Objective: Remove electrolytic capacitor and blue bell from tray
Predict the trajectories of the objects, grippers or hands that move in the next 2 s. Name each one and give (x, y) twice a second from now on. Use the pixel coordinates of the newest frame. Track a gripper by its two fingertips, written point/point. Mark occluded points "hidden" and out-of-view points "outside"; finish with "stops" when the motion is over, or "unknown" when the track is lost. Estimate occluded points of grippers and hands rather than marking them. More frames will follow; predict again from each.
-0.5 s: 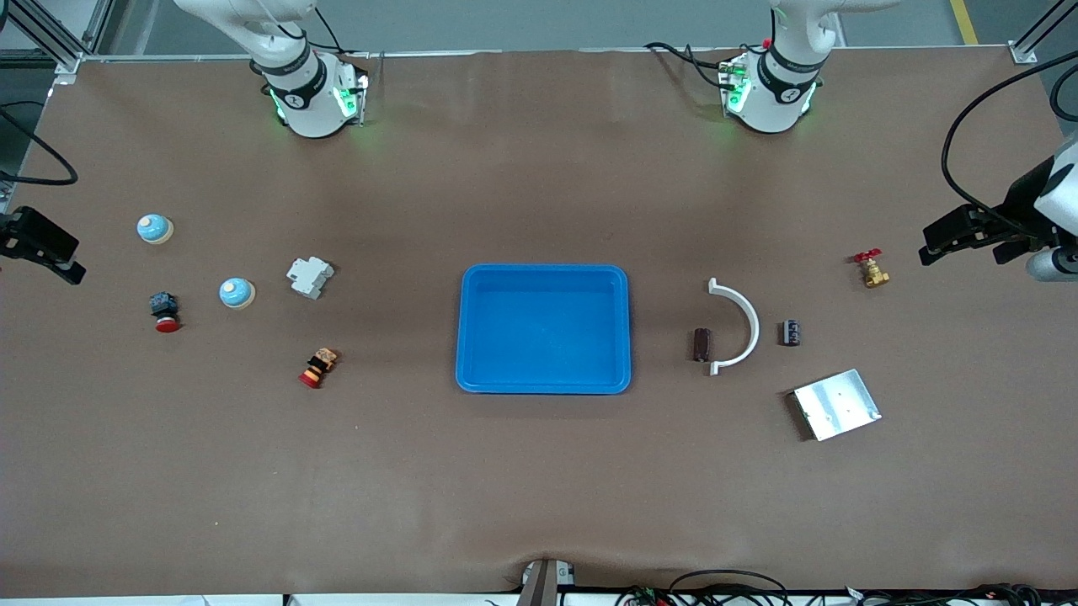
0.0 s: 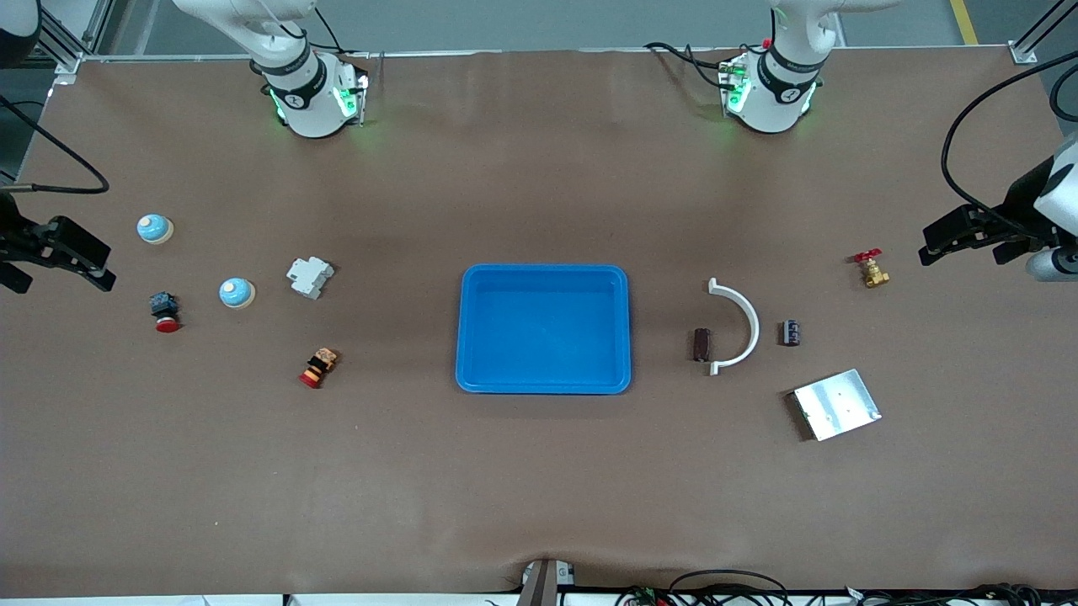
robot's right gripper: (31, 287)/(109, 285) (67, 301)/(141, 297) (63, 314)/(138, 309) (55, 316)/(130, 311) (58, 298)/(132, 294)

